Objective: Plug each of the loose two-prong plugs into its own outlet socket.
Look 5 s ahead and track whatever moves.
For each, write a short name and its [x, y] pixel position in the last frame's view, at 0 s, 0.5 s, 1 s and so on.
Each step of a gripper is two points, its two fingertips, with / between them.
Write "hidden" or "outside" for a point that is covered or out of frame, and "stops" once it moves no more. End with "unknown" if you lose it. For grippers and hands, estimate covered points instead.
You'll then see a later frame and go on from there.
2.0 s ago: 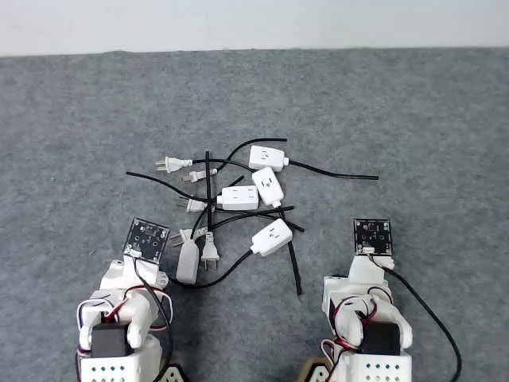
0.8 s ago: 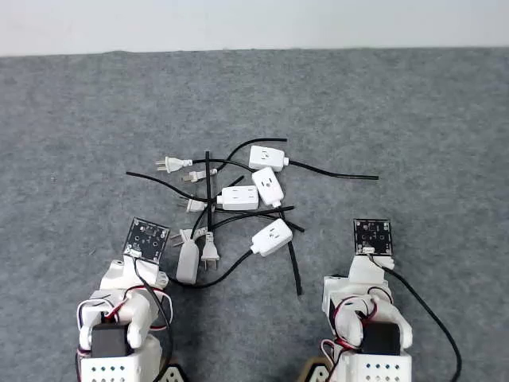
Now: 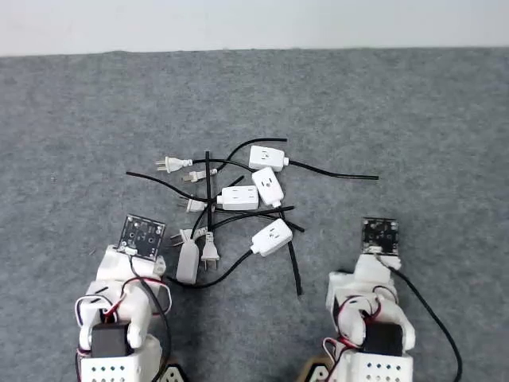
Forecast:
left gripper: [135, 256]/[143, 258] [129, 201]/[137, 202] [219, 226]/[228, 230] [254, 225]/[266, 234] [258, 225]/[281, 241] [258, 226]/[284, 246] [259, 227]/[284, 249] [261, 226]/[279, 251] [266, 226]/[284, 247] [267, 226]/[285, 247] [258, 223]/[276, 244]
right gripper: [359, 268]/[351, 268] [381, 228]/[373, 227] [406, 243]/[398, 240] [420, 257]/[412, 254] stops

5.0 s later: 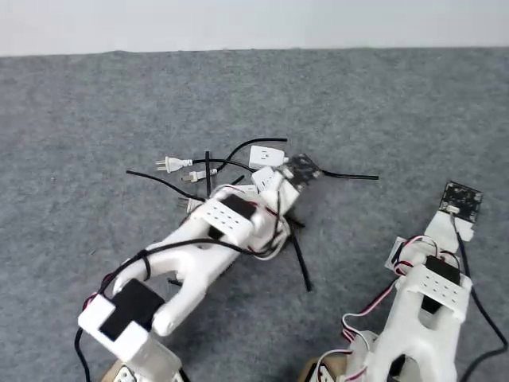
white outlet socket with black cord: [267, 234] [264, 233] [264, 236] [265, 240] [261, 242] [261, 242] [261, 242] [261, 242] [254, 240] [249, 239] [245, 239]
left gripper: [258, 223]/[276, 244] [255, 222]/[274, 242] [254, 227]/[276, 244] [253, 233]/[278, 245] [248, 238]/[276, 240] [246, 237]/[278, 242] [244, 232]/[278, 244] [247, 234]/[279, 245] [242, 234]/[270, 242] [234, 234]/[258, 239] [225, 232]/[247, 237]

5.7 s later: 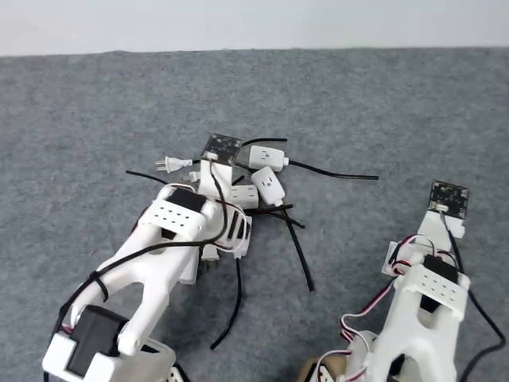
white outlet socket with black cord: [241, 238] [231, 240] [231, 240] [231, 240] [231, 242] [233, 243] [226, 245] [234, 267] [241, 285] stops
left gripper: [213, 229]/[232, 234] [177, 224]/[199, 229] [192, 234]/[222, 244] [207, 243]/[245, 259] [213, 238]/[248, 257] [221, 236]/[246, 251] [215, 241]/[239, 252] [221, 265]/[246, 273] [227, 281]/[260, 293] [194, 272]/[233, 275] [152, 257]/[196, 247]
right gripper: [417, 259]/[409, 257] [417, 259]/[409, 257] [415, 259]/[407, 257] [413, 258]/[405, 256] [413, 258]/[405, 256] [413, 258]/[405, 256] [410, 257]/[402, 256] [403, 256]/[395, 255] [402, 255]/[394, 255] [348, 246]/[336, 247] [280, 235]/[264, 238]

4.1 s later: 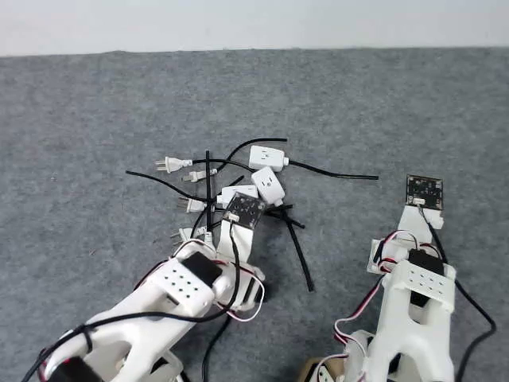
white outlet socket with black cord: [243, 288] [243, 288] [243, 288] [243, 288] [243, 288] [243, 288] [243, 288] [243, 288] [243, 288] [246, 287] [249, 280]
white two-prong plug with straight cord: [210, 249] [210, 249] [210, 249] [210, 249] [209, 249] [205, 251] [244, 237] [328, 234] stops
left gripper: [228, 283]/[262, 297] [186, 269]/[226, 269] [144, 254]/[189, 242] [132, 252]/[172, 229] [132, 253]/[172, 231] [133, 254]/[173, 232] [138, 248]/[181, 233] [211, 282]/[251, 296] [213, 281]/[252, 298] [226, 279]/[256, 295] [237, 273]/[260, 285]
right gripper: [402, 255]/[394, 255] [334, 244]/[322, 246] [266, 232]/[250, 237] [228, 237]/[204, 243] [218, 242]/[198, 246] [212, 245]/[199, 248] [250, 229]/[237, 233] [336, 228]/[322, 228] stops

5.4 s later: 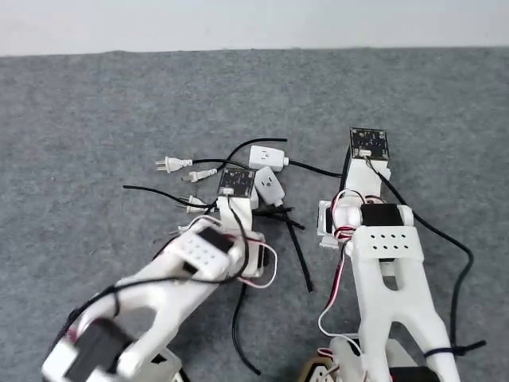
white outlet socket with black cord: [251, 256] [251, 244] [251, 244] [251, 244] [251, 244] [251, 244] [251, 244] [251, 244] [251, 245] stops
white two-prong plug with straight cord: [330, 236] [330, 236] [330, 236] [300, 233] [273, 242] [266, 241] [264, 237] hidden hidden hidden hidden
left gripper: [239, 255]/[265, 259] [238, 241]/[264, 244] [232, 242]/[258, 248] [202, 238]/[218, 248] [201, 242]/[213, 253] [204, 252]/[214, 264] [205, 263]/[214, 276] [166, 247]/[175, 255] stops
right gripper: [338, 230]/[324, 229] [338, 230]/[324, 229] [338, 230]/[324, 229] [306, 227]/[293, 230] [278, 236]/[266, 242] [271, 235]/[259, 241] [270, 232]/[258, 238] [267, 228]/[255, 233] [266, 229]/[254, 234] [265, 234]/[253, 239] [257, 234]/[245, 239]

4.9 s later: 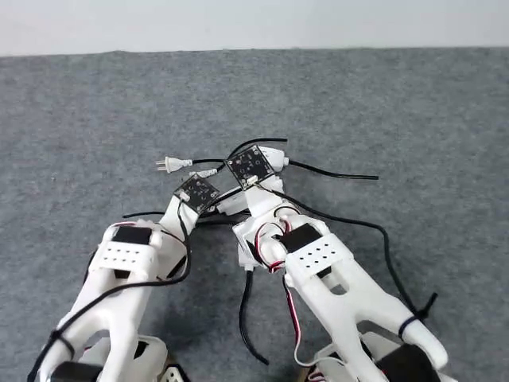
white outlet socket with black cord: [250, 249] [250, 249] [241, 242] [331, 233] [441, 253] [461, 250] [463, 244] [452, 239] [443, 239] [438, 242] [437, 243]
white two-prong plug with straight cord: hidden [250, 244] [241, 233] [335, 219] [448, 237] hidden hidden hidden hidden hidden hidden
left gripper: [168, 248]/[177, 257] [161, 256]/[170, 263] [161, 256]/[169, 263] [163, 250]/[173, 255] [185, 244]/[196, 247] [226, 207]/[239, 209] [276, 186]/[298, 186] [277, 184]/[300, 183] [268, 181]/[289, 180] [257, 177]/[277, 175] [257, 182]/[277, 179]
right gripper: [258, 232]/[246, 238] [256, 240]/[244, 244] [247, 228]/[235, 234] [342, 217]/[329, 217] [459, 239]/[447, 233] [479, 242]/[467, 232] [482, 239]/[467, 227] [472, 232]/[456, 222] [465, 231]/[448, 222] [460, 233]/[442, 225] [459, 233]/[441, 225]

